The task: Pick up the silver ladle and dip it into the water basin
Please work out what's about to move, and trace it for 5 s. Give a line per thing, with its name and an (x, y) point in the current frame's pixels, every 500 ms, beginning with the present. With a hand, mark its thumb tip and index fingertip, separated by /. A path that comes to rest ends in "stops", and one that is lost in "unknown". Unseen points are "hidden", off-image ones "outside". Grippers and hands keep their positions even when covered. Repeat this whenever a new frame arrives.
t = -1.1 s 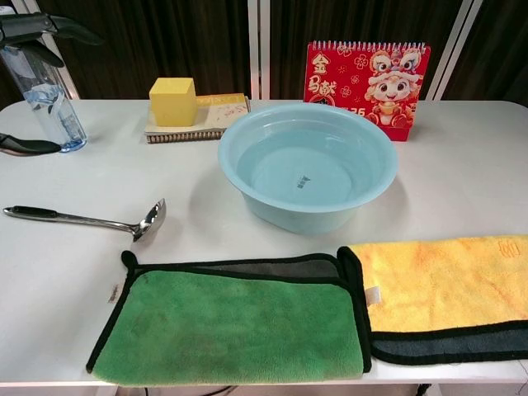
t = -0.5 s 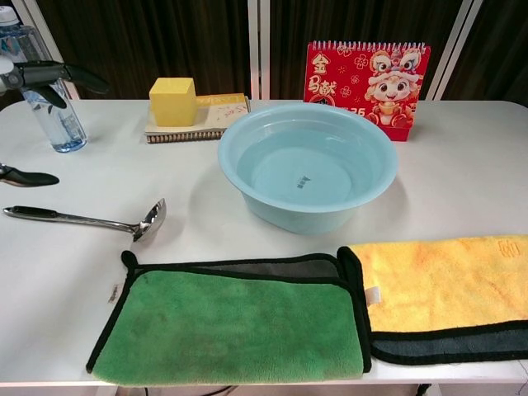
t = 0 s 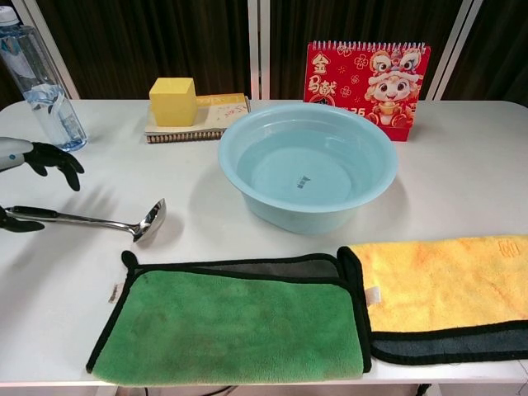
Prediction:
silver ladle: (89, 220) (89, 220) (89, 220) (91, 219) (95, 212) (101, 201) (102, 193) (108, 184) (129, 146) (172, 107) (218, 108)
left robot hand: (44, 227)/(78, 189) (75, 231)/(97, 204) (86, 230)/(97, 214) (86, 224)/(88, 217) (89, 214)/(90, 208) (89, 202)/(88, 195) (90, 195)/(90, 187) (95, 186)/(94, 178) (116, 147)/(115, 139) (159, 106)/(158, 98) (205, 104)/(204, 96)

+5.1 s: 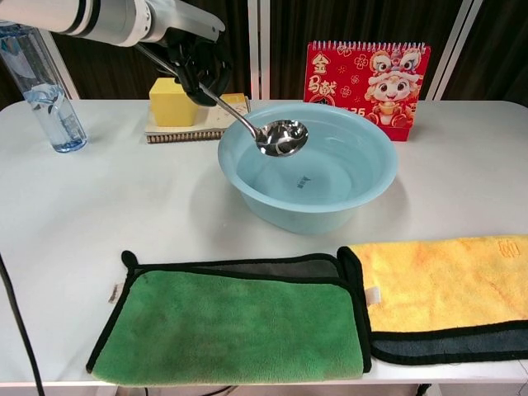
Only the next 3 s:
silver ladle: (228, 108) (236, 127) (246, 134) (247, 142) (239, 139) (238, 128) (240, 121)
left robot hand: (214, 104)/(213, 96) (220, 119)/(223, 110) (229, 125)/(233, 115) (230, 133)/(234, 123) (223, 130)/(227, 121) (224, 121)/(228, 111) (228, 115)/(231, 105)

